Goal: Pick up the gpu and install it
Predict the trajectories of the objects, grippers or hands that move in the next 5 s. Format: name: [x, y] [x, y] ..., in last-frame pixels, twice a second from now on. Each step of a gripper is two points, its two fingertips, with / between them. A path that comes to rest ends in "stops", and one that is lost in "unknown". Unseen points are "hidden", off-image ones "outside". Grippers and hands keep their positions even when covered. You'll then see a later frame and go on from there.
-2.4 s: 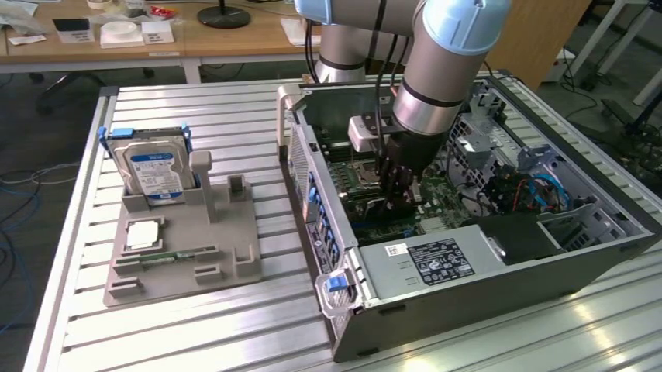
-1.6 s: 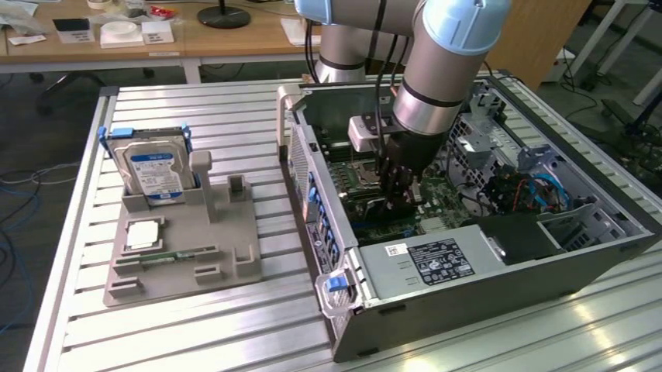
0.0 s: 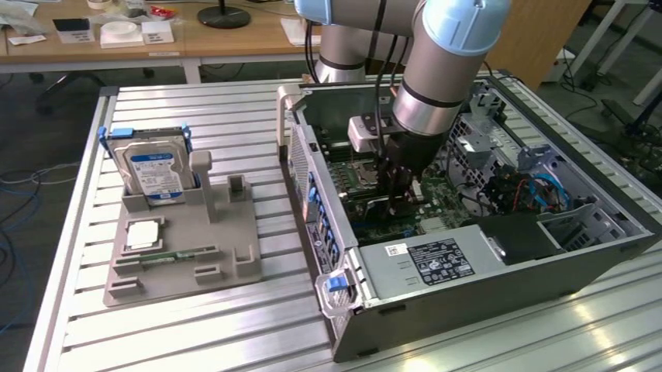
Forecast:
gripper: [379, 198]/[387, 216] [379, 197]/[388, 217] [379, 195]/[388, 215] [381, 191]/[390, 211] [382, 186]/[391, 206] [384, 180]/[393, 201] [385, 176]/[395, 196] [386, 172]/[396, 192] stops

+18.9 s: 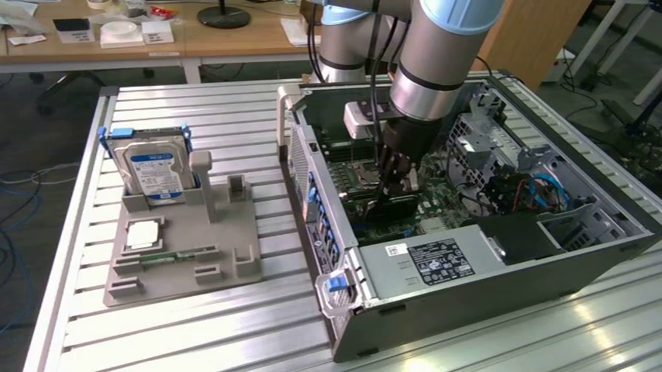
gripper: [381, 197]/[381, 197] [381, 197]/[381, 197] [381, 197]/[381, 197] [381, 197]/[381, 197] [381, 197]/[381, 197] [381, 197]/[381, 197] [381, 197]/[381, 197] [381, 194]/[382, 195] [383, 189]/[383, 189] [385, 182]/[386, 183] [388, 175]/[388, 175]

